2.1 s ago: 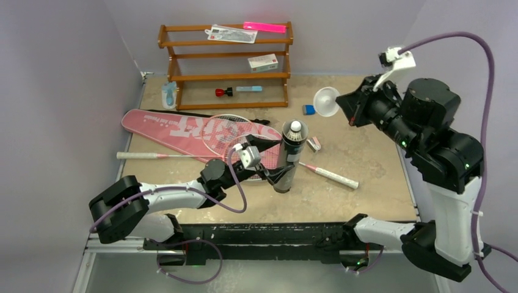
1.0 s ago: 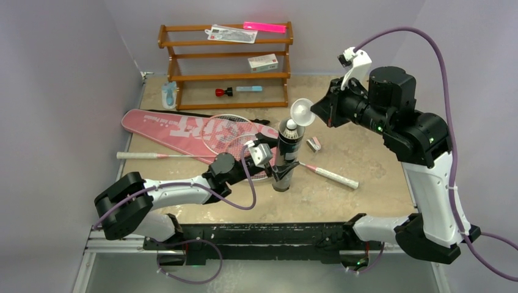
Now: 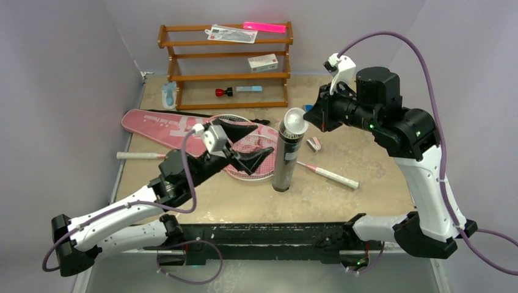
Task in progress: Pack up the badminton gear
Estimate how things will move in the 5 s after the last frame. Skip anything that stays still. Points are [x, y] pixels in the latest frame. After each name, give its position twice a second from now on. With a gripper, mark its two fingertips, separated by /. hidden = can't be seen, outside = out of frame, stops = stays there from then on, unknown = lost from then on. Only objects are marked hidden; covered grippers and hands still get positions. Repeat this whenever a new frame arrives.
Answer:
robot's left gripper: [259, 126]/[273, 147] [264, 109]/[280, 126] [265, 102]/[278, 110] [262, 111]/[276, 127] [265, 125]/[277, 147] [268, 124]/[279, 147] [269, 124]/[280, 147] [262, 120]/[274, 141] [267, 115]/[274, 124] [272, 110]/[279, 119] [273, 109]/[280, 118]
robot's right gripper: [305, 114]/[305, 114] [303, 116]/[305, 115] [302, 117]/[306, 115] [294, 111]/[305, 106] [293, 108]/[296, 106] [293, 109]/[296, 107] [292, 111]/[294, 110] [291, 110]/[299, 106] [283, 112]/[296, 104] [279, 113]/[292, 105] [279, 115]/[292, 108]

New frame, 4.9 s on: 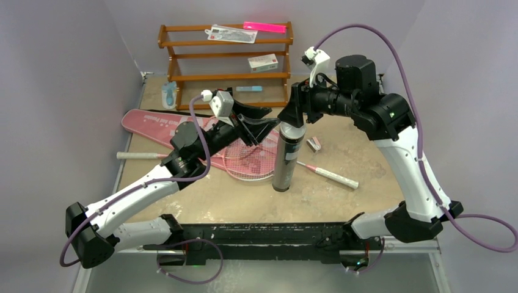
robot's left gripper: [273, 109]/[280, 118] [274, 110]/[281, 119] [274, 110]/[281, 119] [267, 111]/[279, 131] [273, 126]/[283, 151] [278, 126]/[288, 153] [286, 126]/[294, 153] [291, 128]/[298, 153] [294, 132]/[298, 152] stops
robot's right gripper: [279, 115]/[292, 107] [280, 116]/[291, 109] [279, 118]/[292, 110] [289, 107]/[298, 102] [295, 108]/[295, 108] [288, 105]/[288, 105] [287, 106]/[287, 106] stops

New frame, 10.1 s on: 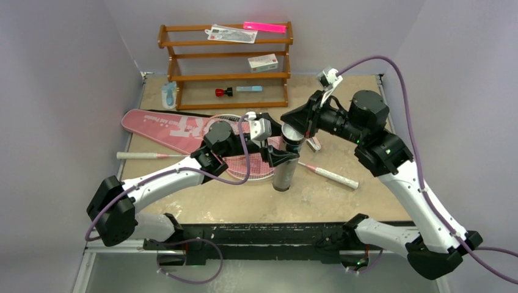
white round tube lid: [295, 130] [291, 124] [280, 107] [275, 99] [284, 95] [301, 82] hidden hidden hidden hidden hidden
black shuttlecock tube: [288, 157] [287, 155] [283, 151] [287, 153] [292, 152] [309, 139] [342, 124] [345, 128] stops
robot's left gripper: [297, 135]/[300, 155] [295, 131]/[300, 150] [282, 120]/[292, 131] [281, 117]/[290, 126] [284, 116]/[295, 125] [247, 113]/[268, 123] [227, 136]/[251, 142] [224, 151]/[248, 156] [225, 156]/[248, 157] [212, 160]/[232, 156] [207, 156]/[227, 152]
robot's right gripper: [282, 117]/[282, 117] [298, 111]/[300, 109] [297, 156]/[315, 140] [280, 161]/[292, 148] [285, 157]/[295, 149] [297, 142]/[313, 138] [332, 119]/[347, 114] [338, 125]/[351, 119] [330, 125]/[352, 119] [293, 139]/[307, 135] [290, 162]/[302, 156]

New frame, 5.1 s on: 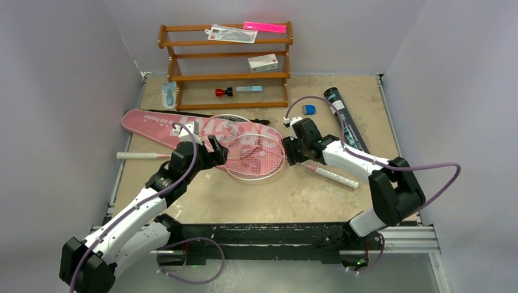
black shuttlecock tube: [349, 129] [350, 129] [350, 128] [350, 127] [352, 126] [365, 124] [386, 123] [396, 124] stops
pink badminton racket: [274, 152] [274, 153] [285, 147] [294, 151] [308, 152] [316, 148] stops
pink badminton racket: [206, 157] [203, 157] [201, 161] [201, 161] [201, 161] [201, 161] [201, 161] [201, 161] [201, 164] [201, 169] [201, 172]
pink racket bag: [207, 139] [207, 139] [207, 139] [207, 139] [207, 139] [207, 139] [207, 139] [207, 139] [214, 131] [222, 121] [227, 129]
red and black stamp: [224, 92] [224, 92] [219, 84] [216, 83] [220, 87] [227, 94] [230, 97] [229, 94] [227, 91] stops
robot's left gripper: [207, 153]/[227, 150] [205, 146]/[228, 148] [207, 142]/[229, 151] [207, 142]/[229, 152] [209, 143]/[231, 153] [208, 142]/[230, 152] [209, 143]/[230, 154] [208, 144]/[230, 154] [209, 144]/[230, 155] [207, 144]/[229, 154] [197, 139]/[218, 140]
robot's right gripper: [289, 160]/[300, 155] [284, 162]/[287, 161] [288, 155]/[289, 155] [297, 159]/[298, 159] [309, 162]/[310, 162] [309, 146]/[317, 147] [286, 138]/[299, 138] [262, 124]/[276, 121] [264, 132]/[269, 130] [269, 108]/[269, 108] [274, 129]/[274, 129]

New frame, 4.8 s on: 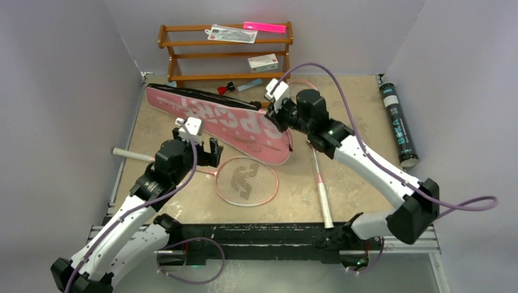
pink racket bag: [224, 121] [232, 139] [232, 142] [228, 144] [226, 146] [224, 149] [228, 151] [233, 153] [265, 139] [258, 141] [256, 142]
robot's left gripper: [199, 140]/[222, 146] [205, 142]/[221, 135] [211, 127]/[217, 117] [213, 128]/[216, 122] [214, 138]/[214, 137] [211, 146]/[212, 145] [212, 147]/[212, 146] [222, 148]/[223, 146] [207, 154]/[218, 142] [193, 174]/[203, 158] [195, 174]/[201, 164]
robot's right gripper: [267, 113]/[267, 113] [279, 133]/[279, 133] [275, 139]/[275, 139] [272, 142]/[272, 142] [268, 149]/[272, 140] [227, 146]/[238, 129] [230, 153]/[237, 143] [248, 142]/[248, 142] [279, 131]/[279, 131] [272, 136]/[272, 136] [271, 138]/[271, 138]

